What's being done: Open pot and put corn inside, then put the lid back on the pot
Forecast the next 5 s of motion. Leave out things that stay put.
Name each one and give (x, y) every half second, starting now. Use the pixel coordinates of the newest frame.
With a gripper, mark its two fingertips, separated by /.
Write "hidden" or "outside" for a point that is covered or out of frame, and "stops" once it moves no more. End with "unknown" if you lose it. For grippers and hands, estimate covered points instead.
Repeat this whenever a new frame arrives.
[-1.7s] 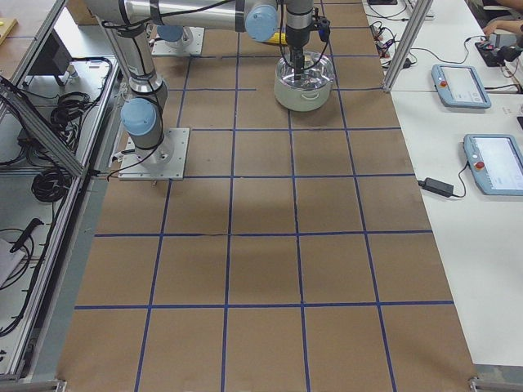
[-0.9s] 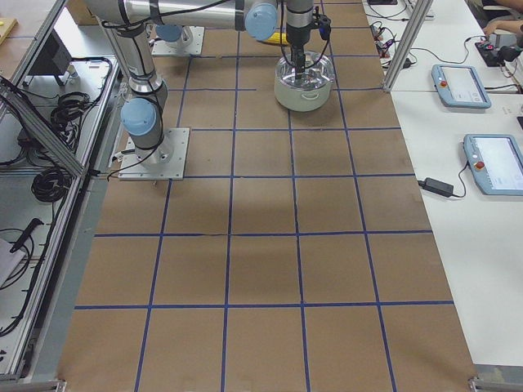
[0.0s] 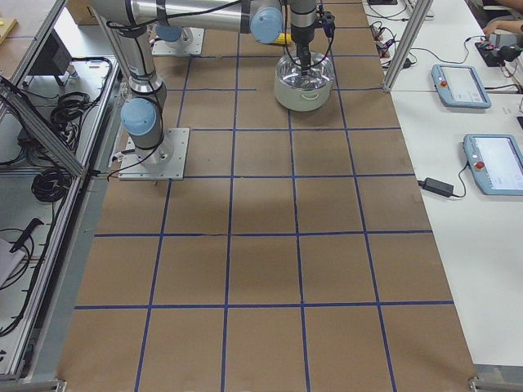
robot's left gripper: outside outside outside outside outside/(280, 3) (285, 15)/(285, 25) (286, 27)/(283, 38) (285, 27)/(282, 38) stops
robot's right gripper: (300, 57)/(305, 74) (303, 52)/(309, 67) stops

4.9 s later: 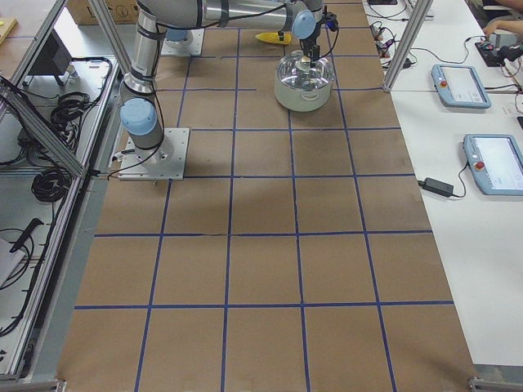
glass pot lid: (305, 69) (305, 69) (306, 69) (309, 68) (322, 65) (324, 71) (326, 77) (328, 83) (327, 82) (326, 78) (324, 74)
yellow corn cob: (274, 38) (274, 38) (275, 37) (275, 35) (275, 31) (281, 32) (286, 34) (292, 36) (305, 53) (307, 66) (308, 79)
robot's left gripper: (283, 30)/(282, 40) (282, 31)/(282, 39) (283, 33)/(283, 36) (284, 32)/(284, 33) (284, 28)/(284, 30) (285, 21)/(285, 22) (292, 20)/(293, 21) (304, 30)/(305, 30) (318, 46)/(319, 46) (310, 49)/(319, 52) (311, 39)/(319, 45)
robot's right gripper: (306, 55)/(312, 67) (303, 57)/(309, 67) (304, 60)/(308, 66) (309, 57)/(312, 63) (321, 52)/(326, 59) (330, 61)/(334, 69) (330, 68)/(333, 77) (329, 69)/(332, 77) (328, 68)/(331, 77) (328, 67)/(331, 76) (327, 63)/(329, 71)

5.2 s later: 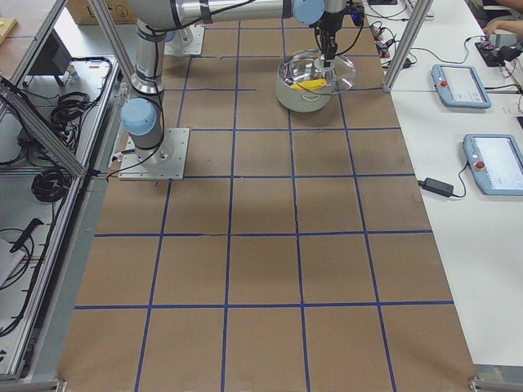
glass pot lid: (324, 72) (319, 67) (314, 63) (310, 59) (309, 63) (307, 66) stops
robot's left gripper: (312, 28)/(317, 35) outside/(303, 2) outside outside outside outside outside outside outside/(276, 2) stops
robot's right gripper: (324, 58)/(327, 67) (317, 51)/(319, 59) (312, 47)/(314, 54) (310, 46)/(312, 53) (309, 50)/(311, 56) (308, 54)/(310, 61) (308, 56)/(310, 62) stops

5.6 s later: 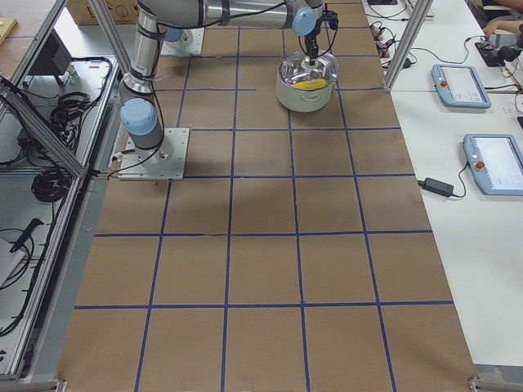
robot's right gripper: (309, 58)/(312, 65) (309, 59)/(312, 66) (308, 59)/(311, 66) (307, 58)/(310, 65) (305, 60)/(308, 67) (304, 60)/(307, 67) (306, 59)/(308, 66) (320, 51)/(323, 60) (328, 50)/(332, 59) (326, 55)/(331, 66) (315, 50)/(320, 66)

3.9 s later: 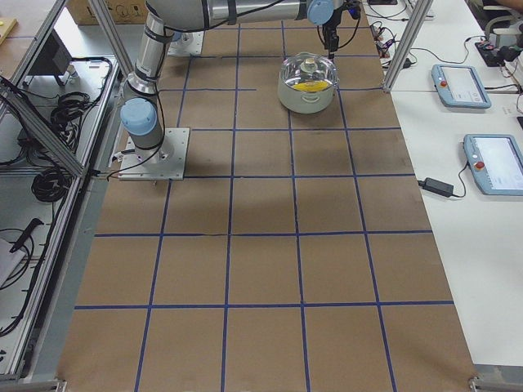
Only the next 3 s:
robot's right gripper: (327, 50)/(331, 59) (327, 55)/(332, 64) (318, 53)/(322, 67) (304, 48)/(308, 66) (290, 45)/(294, 63) (280, 50)/(284, 67) (280, 51)/(283, 68)

